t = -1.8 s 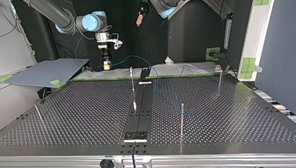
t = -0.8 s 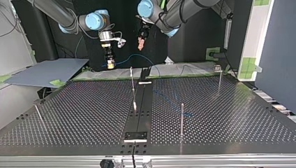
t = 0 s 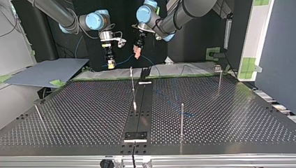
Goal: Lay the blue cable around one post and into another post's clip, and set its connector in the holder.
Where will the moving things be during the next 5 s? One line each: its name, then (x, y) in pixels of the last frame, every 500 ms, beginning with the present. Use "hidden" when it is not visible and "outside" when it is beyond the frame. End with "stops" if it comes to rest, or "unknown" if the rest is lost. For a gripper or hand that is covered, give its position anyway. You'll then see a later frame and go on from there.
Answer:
robot's left gripper: (137, 51) (136, 57) (136, 61) (138, 60) (139, 60) (142, 60) (144, 61) (143, 63) (141, 67) stops
robot's right gripper: (112, 65) (112, 65) (112, 66) (111, 66) (110, 65) (105, 65) (100, 68) (101, 69) (100, 72) stops

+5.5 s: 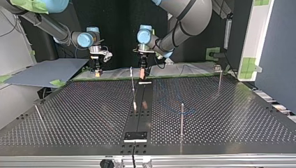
robot's left gripper: (142, 73) (143, 74) (143, 79) (143, 79) (139, 74) (137, 70) (136, 66) (136, 63) (128, 62) (129, 62) (132, 63)

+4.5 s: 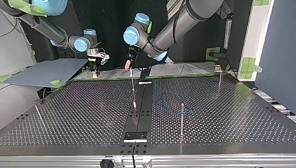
robot's left gripper: (129, 62) (132, 63) (132, 62) (133, 61) (133, 61) (134, 61) (141, 67) (154, 72) (172, 79) (182, 88) (193, 99)

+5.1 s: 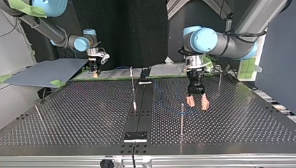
blue cable: (160, 91) (160, 91) (160, 91) (160, 91) (160, 91) (160, 91) (159, 91) (157, 91) (154, 92) (152, 92) (149, 93)
robot's left gripper: (197, 101) (197, 105) (195, 102) (197, 110) (196, 111) (191, 113) stops
robot's right gripper: (97, 74) (97, 74) (98, 74) (98, 74) (98, 74) (98, 73) (93, 74) (89, 73) (84, 79) (74, 88) (67, 90)

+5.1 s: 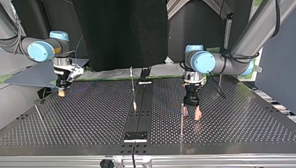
robot's right gripper: (65, 91) (49, 96) (40, 95) (40, 94) (37, 94) (37, 96) (42, 96) (36, 96) (36, 97) stops

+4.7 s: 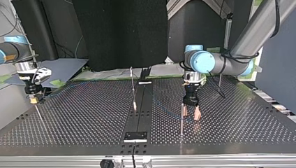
robot's left gripper: (190, 111) (190, 111) (190, 111) (190, 111) (190, 111) (190, 111) (191, 110) (192, 106) (199, 106) (195, 107) (195, 105)

